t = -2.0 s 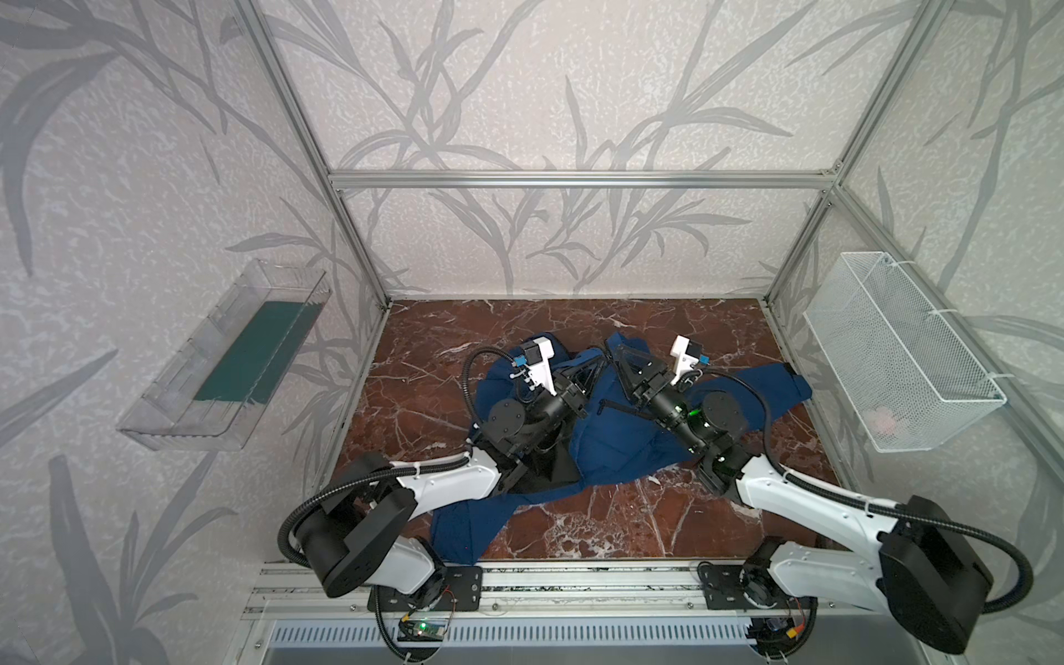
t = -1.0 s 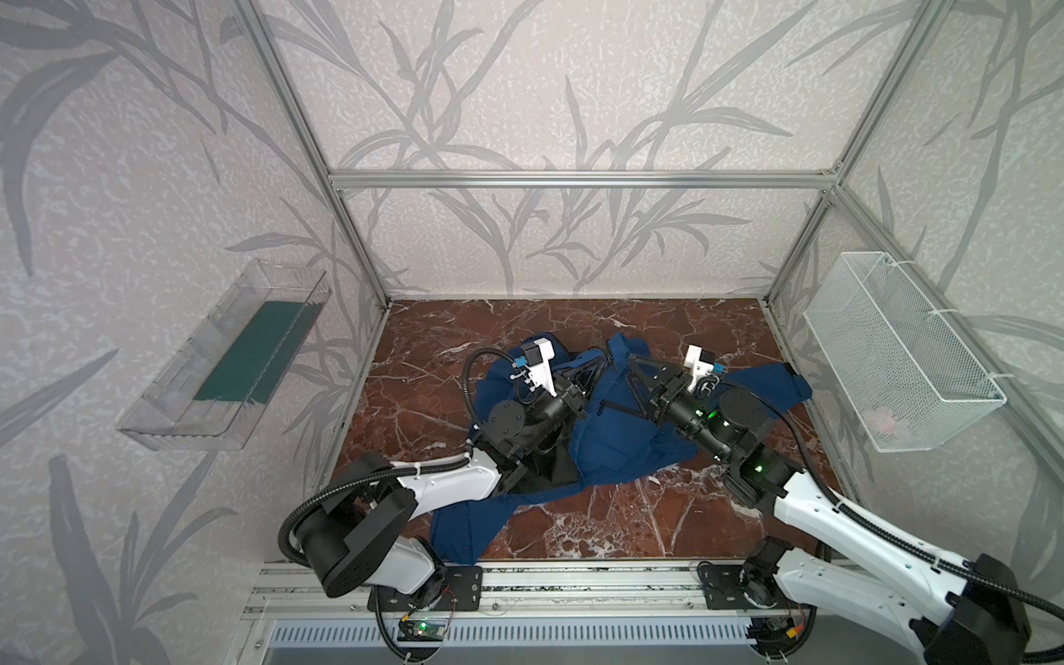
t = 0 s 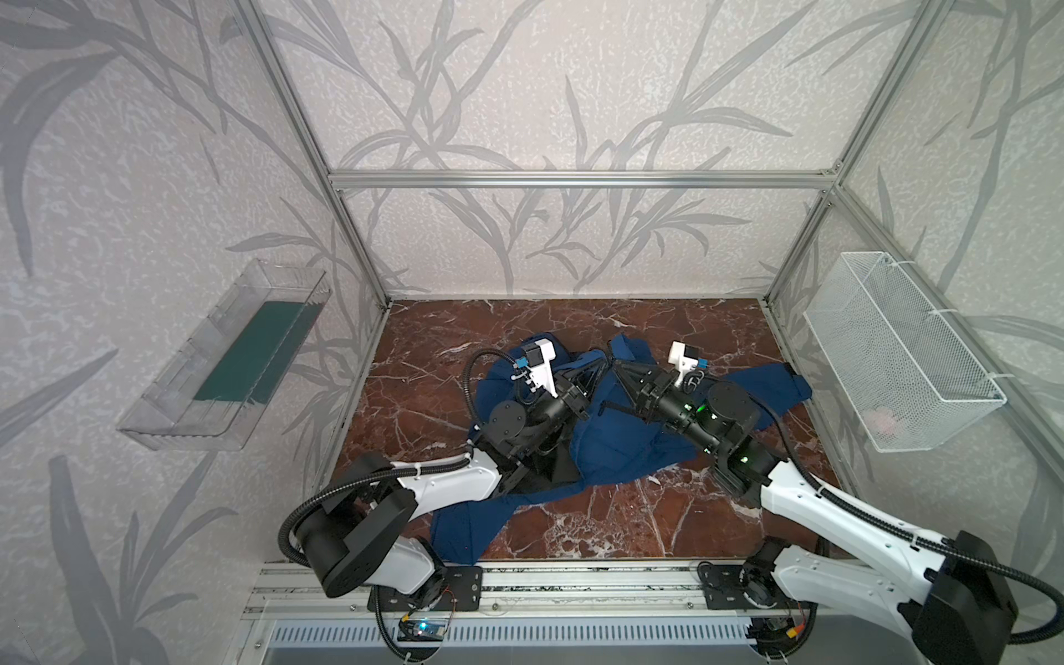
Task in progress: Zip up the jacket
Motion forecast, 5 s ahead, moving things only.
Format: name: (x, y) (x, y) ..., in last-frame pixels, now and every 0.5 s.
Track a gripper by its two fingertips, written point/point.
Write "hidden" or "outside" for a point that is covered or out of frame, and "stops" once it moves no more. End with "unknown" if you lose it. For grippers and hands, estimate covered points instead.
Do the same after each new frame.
left gripper: (598, 361)/(604, 366) (598, 361)/(604, 366) (600, 369)/(607, 375) (606, 385)/(615, 395) (604, 374)/(616, 384) (609, 356)/(619, 366) (598, 352)/(609, 359) (595, 359)/(605, 364) (598, 373)/(605, 376) (593, 399)/(599, 403) (591, 397)/(600, 410)

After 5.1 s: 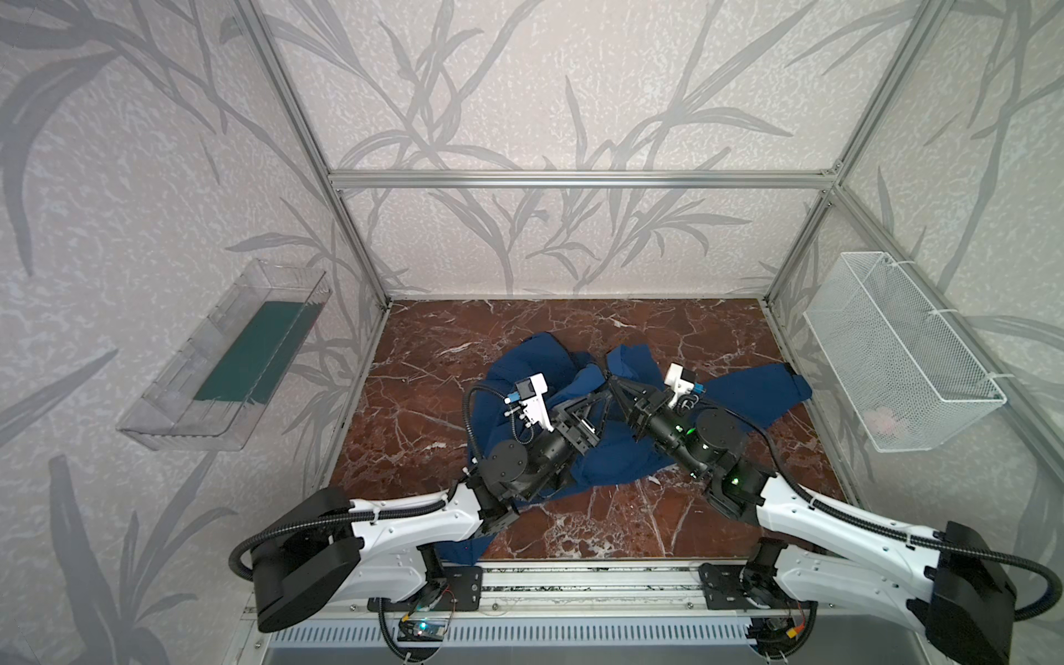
left gripper: (590, 396)/(600, 411) (603, 390)/(609, 395) (607, 386)/(614, 391) (609, 387)/(614, 392) (608, 387)/(614, 392) (602, 389)/(609, 395) (589, 383)/(596, 390) (597, 381)/(605, 390) (605, 383)/(612, 390) (602, 381)/(607, 386) (502, 381)/(507, 387)
right gripper: (607, 382)/(612, 377) (611, 391)/(616, 388) (615, 394)/(620, 391) (616, 395)/(621, 391) (616, 396)/(621, 392) (611, 389)/(616, 384) (612, 373)/(617, 369) (614, 372)/(619, 369) (615, 386)/(622, 378) (619, 402)/(628, 387) (660, 379)/(672, 366)

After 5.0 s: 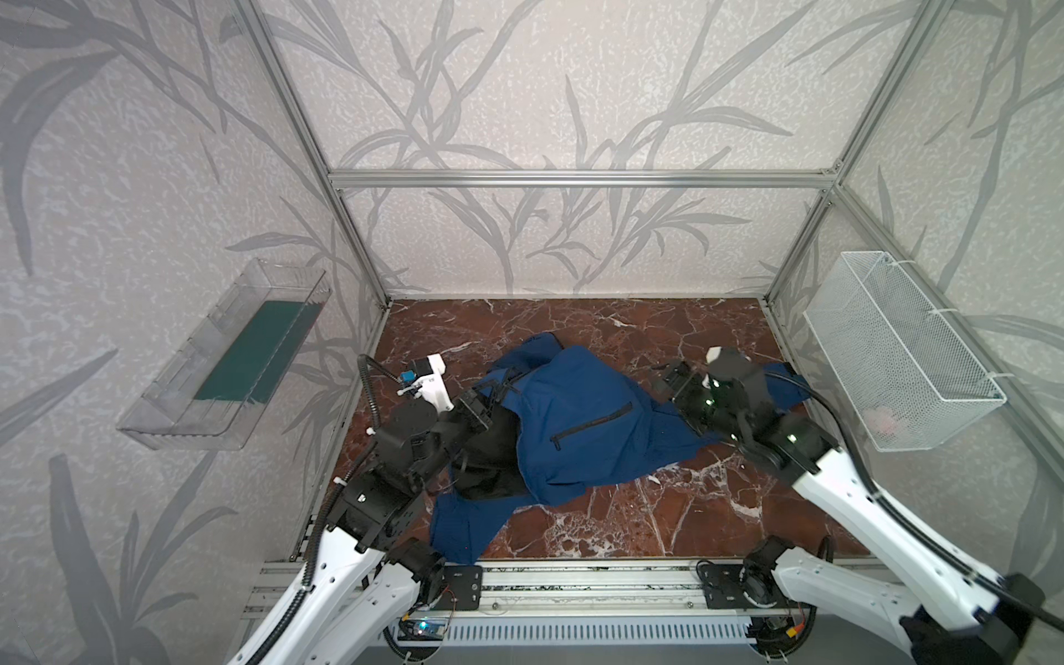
blue jacket: (585, 434) (588, 436) (572, 398) (554, 360) (568, 405) stops
left gripper: (502, 381)/(507, 387) (499, 445)/(504, 451) (493, 361)/(496, 368) (479, 280)/(481, 287) (473, 395)/(473, 402) (469, 421)/(469, 427) (469, 428)/(469, 435) stops
right gripper: (660, 379)/(672, 366) (601, 391)/(609, 382) (603, 341)/(607, 340) (631, 302)/(634, 291) (667, 445)/(669, 426) (598, 449)/(600, 429) (490, 444)/(489, 435) (476, 440)/(474, 433) (479, 435)/(477, 430) stops

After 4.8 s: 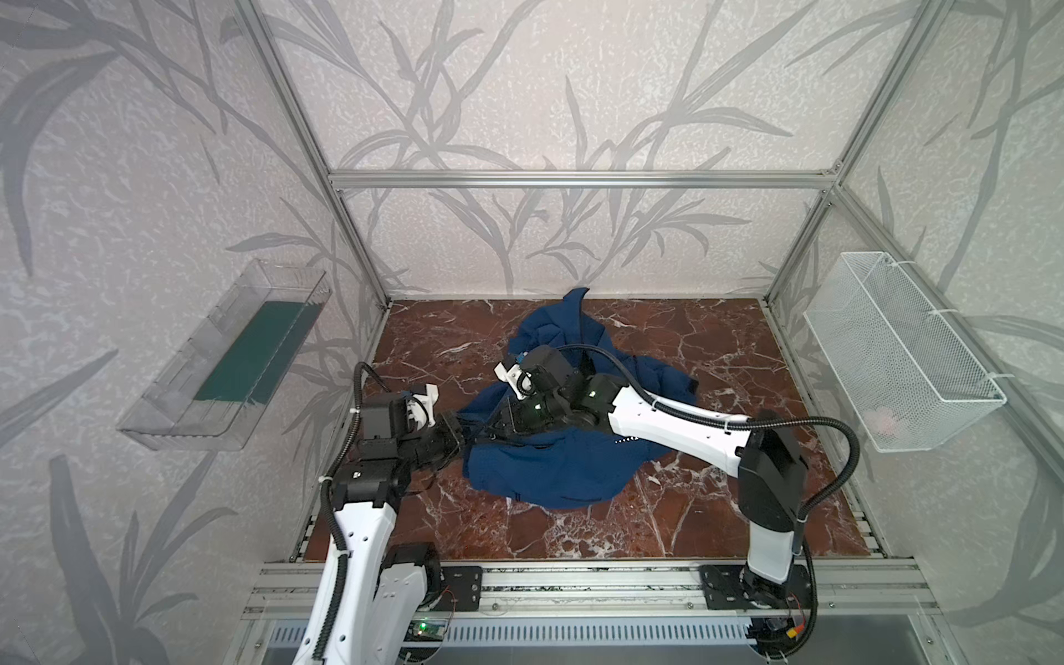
blue jacket: (569, 412) (569, 412) (566, 412) (560, 407) (587, 396) (684, 384) (701, 417) (700, 433) (670, 428) (630, 389) (604, 375)
left gripper: (469, 431)/(469, 437) (469, 433)/(469, 440) (464, 431)/(464, 439) (442, 401)/(444, 410) (427, 322)/(426, 332) (442, 233)/(435, 251) (579, 339)/(574, 349) (628, 377)/(623, 384) (603, 378)/(599, 385) (553, 327)/(550, 334) (540, 337)/(537, 343)
right gripper: (479, 436)/(477, 429) (498, 436)/(498, 429) (522, 417)/(522, 410) (587, 372)/(588, 366) (655, 329)/(657, 322) (698, 286)/(701, 279) (686, 344)/(689, 337) (690, 369)/(693, 362) (702, 364)/(706, 358) (698, 314)/(701, 308) (701, 323)/(704, 316)

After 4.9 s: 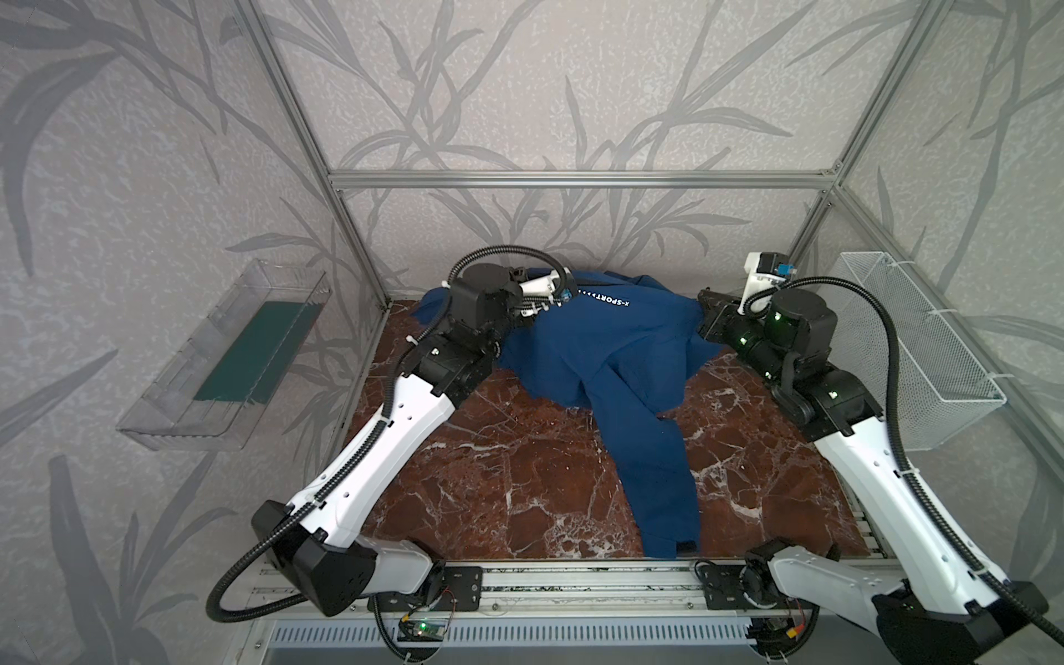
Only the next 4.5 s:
blue jacket: (604, 366) (605, 411) stops
left gripper: (529, 311)/(525, 318) (583, 441)/(585, 447) (536, 420)/(538, 438) (485, 399)/(491, 421) (429, 385)/(456, 388) (435, 405)/(463, 406) (432, 392)/(463, 390) (429, 401)/(460, 401) (434, 391)/(462, 391) (442, 392)/(467, 394)
right gripper: (698, 301)/(702, 294) (711, 412)/(715, 404) (700, 413)/(703, 404) (692, 416)/(694, 406) (692, 420)/(696, 411) (685, 409)/(691, 397) (677, 407)/(682, 396) stops

